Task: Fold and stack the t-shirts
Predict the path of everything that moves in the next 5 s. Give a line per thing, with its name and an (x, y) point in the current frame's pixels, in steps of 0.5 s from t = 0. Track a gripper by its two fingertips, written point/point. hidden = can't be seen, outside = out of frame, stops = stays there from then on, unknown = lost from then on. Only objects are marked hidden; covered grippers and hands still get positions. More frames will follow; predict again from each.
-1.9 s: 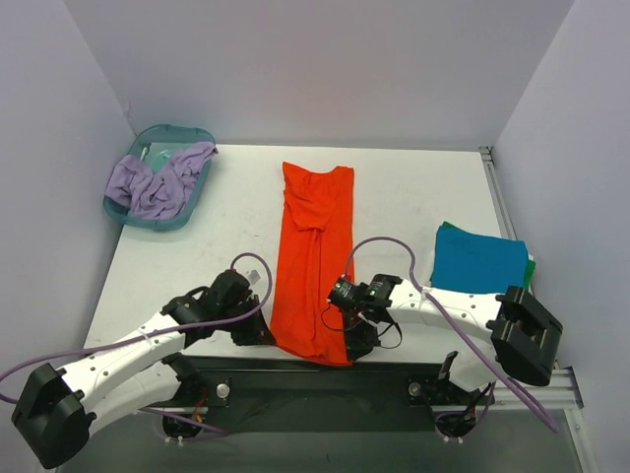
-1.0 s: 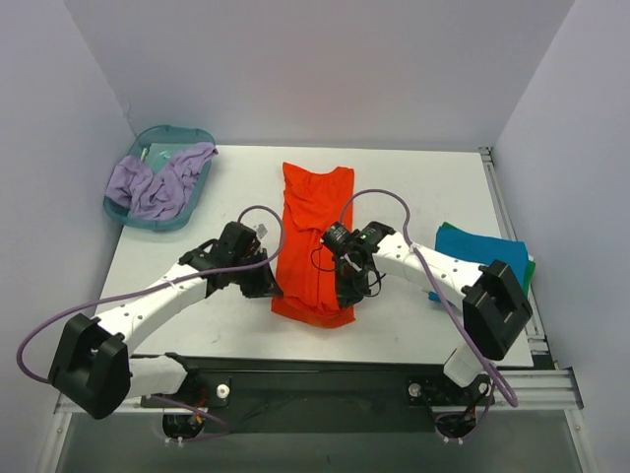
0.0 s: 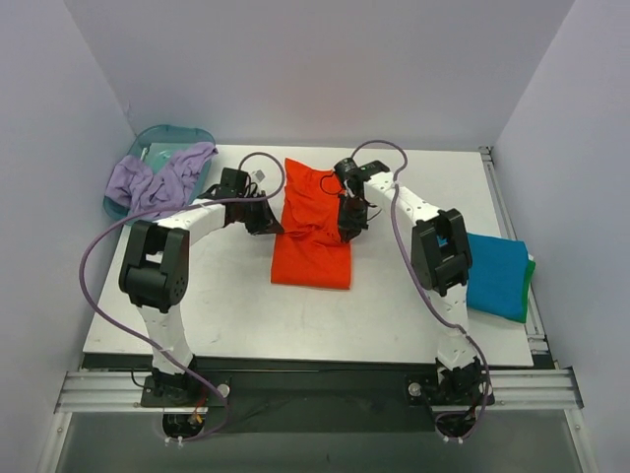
orange t-shirt: (313, 228) (317, 221) (317, 221) (317, 221) (317, 221) (317, 221) (318, 222) (320, 232) (320, 259) (319, 277) (323, 274)
robot's left gripper: (283, 230)/(283, 230) (280, 221)/(289, 217) (271, 234)/(282, 230) (265, 266)/(276, 262) (267, 271)/(279, 268) (272, 276)/(284, 273) (283, 278)/(283, 278) (283, 268)/(283, 268) (275, 297)/(275, 297) (268, 312)/(268, 312) (281, 284)/(281, 284)
robot's right gripper: (343, 240)/(347, 241) (338, 226)/(355, 229) (349, 244)/(369, 249) (343, 276)/(360, 280) (344, 280)/(356, 283) (347, 282)/(354, 283) (348, 282)/(352, 283) (353, 280)/(356, 281) (360, 315)/(364, 316) (365, 319)/(369, 320) (376, 287)/(380, 289)

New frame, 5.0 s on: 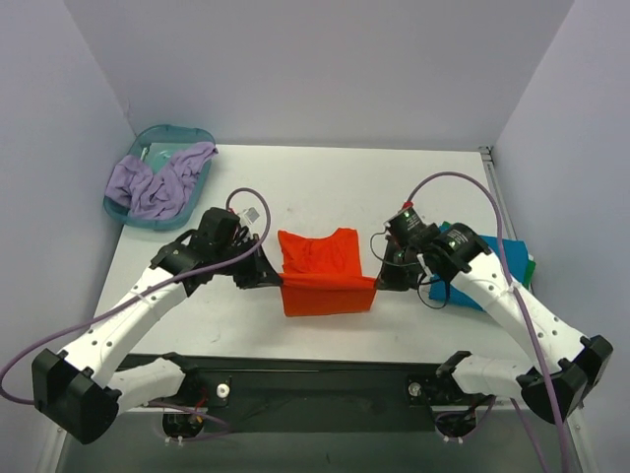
orange t-shirt: (323, 274) (325, 273) (323, 261) (323, 253) (323, 254) (323, 254) (323, 254) (322, 256) (320, 257) (321, 260) (347, 264)
robot's left gripper: (281, 282)/(281, 282) (282, 263)/(282, 263) (282, 240)/(282, 240) (270, 215)/(283, 208) (271, 244)/(284, 236) (278, 243)/(290, 235) (283, 249)/(293, 244) (289, 253)/(289, 253) (288, 255)/(288, 255) (287, 256)/(289, 254) (279, 251)/(283, 248)
robot's right gripper: (377, 284)/(381, 286) (371, 254)/(375, 255) (367, 237)/(371, 238) (349, 210)/(376, 217) (349, 246)/(378, 256) (347, 245)/(375, 258) (346, 245)/(373, 259) (341, 245)/(365, 260) (324, 245)/(344, 260) (331, 259)/(334, 261) (361, 257)/(366, 259)

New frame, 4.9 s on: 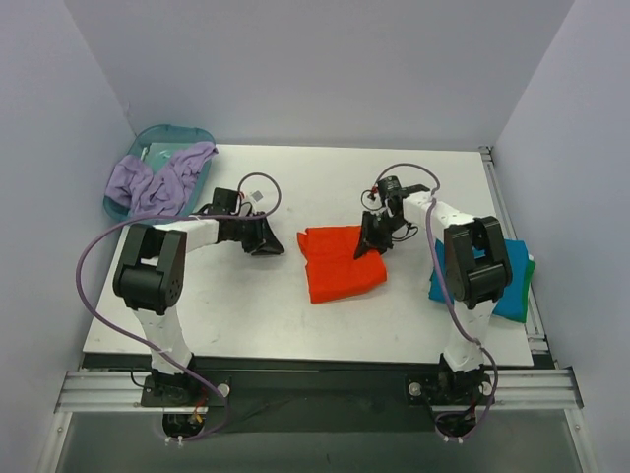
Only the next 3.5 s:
orange t-shirt: (343, 263) (379, 268) (420, 256) (449, 256) (458, 257) (469, 266) (471, 271) (471, 272)
robot's left gripper: (280, 252)/(284, 250) (275, 253)/(279, 251) (271, 257)/(275, 255) (270, 263)/(274, 261) (269, 264)/(274, 263) (268, 263)/(272, 261) (263, 257)/(267, 255) (244, 250)/(250, 249)
robot's right gripper: (356, 258)/(361, 259) (390, 256)/(396, 257) (425, 243)/(431, 245) (458, 244)/(464, 246) (473, 246)/(479, 249) (488, 253)/(506, 259) (493, 246)/(536, 261) (431, 246)/(470, 259)

